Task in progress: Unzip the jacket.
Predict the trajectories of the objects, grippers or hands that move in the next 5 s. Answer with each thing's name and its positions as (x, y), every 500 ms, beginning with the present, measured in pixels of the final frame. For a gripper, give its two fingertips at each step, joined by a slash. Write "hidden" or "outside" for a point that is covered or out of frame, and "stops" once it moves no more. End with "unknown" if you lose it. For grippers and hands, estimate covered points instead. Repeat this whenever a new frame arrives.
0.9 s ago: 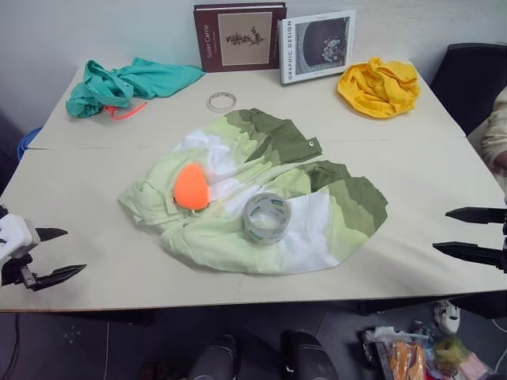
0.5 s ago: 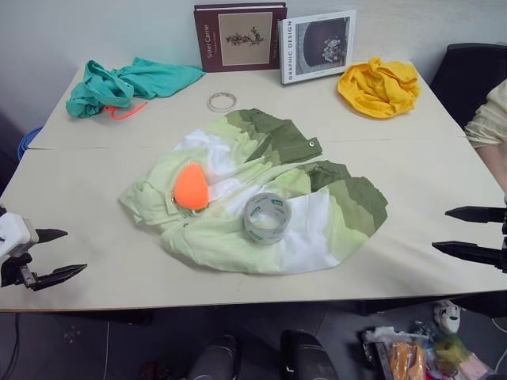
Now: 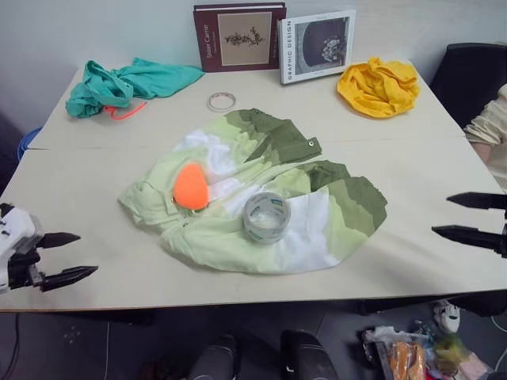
clear packing tape roll: (267, 218) (263, 219) (265, 218) (314, 178) (394, 171) (436, 197) (470, 218) (470, 218) (470, 218) (462, 217) (460, 217)
green and white jacket: (257, 198) (254, 198) (253, 198) (259, 197) (261, 197) (258, 197) (256, 197) (252, 199) (247, 202) (246, 239) (242, 249)
orange carrot plush zipper charm: (191, 187) (186, 188) (187, 188) (193, 186) (195, 186) (193, 186) (190, 187) (187, 191) (184, 196) (201, 215) (207, 226)
left gripper: (81, 237)/(98, 268) (178, 221)/(179, 264) (209, 216)/(207, 262) (231, 205)/(228, 251) (226, 211)/(222, 257) (209, 226)/(205, 269) (199, 239)/(193, 279) (191, 241)/(181, 268) (182, 244)/(170, 257) (160, 255)/(155, 259) (159, 245)/(155, 258)
right gripper: (446, 199)/(432, 229) (305, 214)/(310, 242) (266, 226)/(272, 242) (314, 188)/(312, 201) (364, 166)/(363, 185) (359, 170)/(364, 200) (334, 172)/(347, 207) (329, 183)/(337, 205) (323, 195)/(326, 204) (329, 295)/(330, 303) (298, 281)/(301, 294)

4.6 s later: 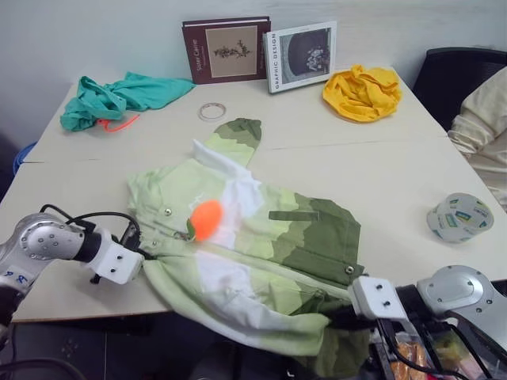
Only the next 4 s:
clear packing tape roll: (460, 217) (460, 217) (460, 217) (460, 217) (460, 217) (460, 217) (464, 218) (468, 216) (478, 218)
green and white jacket: (246, 247) (241, 249) (236, 252) (231, 253) (232, 251) (233, 250) (239, 249) (241, 246) (242, 244)
orange carrot plush zipper charm: (204, 220) (207, 228) (210, 235) (213, 239) (223, 236) (234, 234) (335, 230) (415, 195) (381, 156)
left gripper: (155, 257)/(152, 260) (160, 242)/(156, 258) (166, 226)/(159, 257) (175, 223)/(167, 260) (181, 237)/(171, 271) (187, 251)/(176, 281) (186, 251)/(178, 280) (183, 249)/(178, 277) (186, 245)/(183, 272)
right gripper: (326, 315)/(327, 322) (290, 273)/(295, 287) (254, 231)/(262, 251) (228, 213)/(237, 235) (235, 223)/(241, 238) (242, 234)/(245, 241) (343, 228)/(344, 234) (427, 192)/(427, 198) (392, 154)/(391, 161)

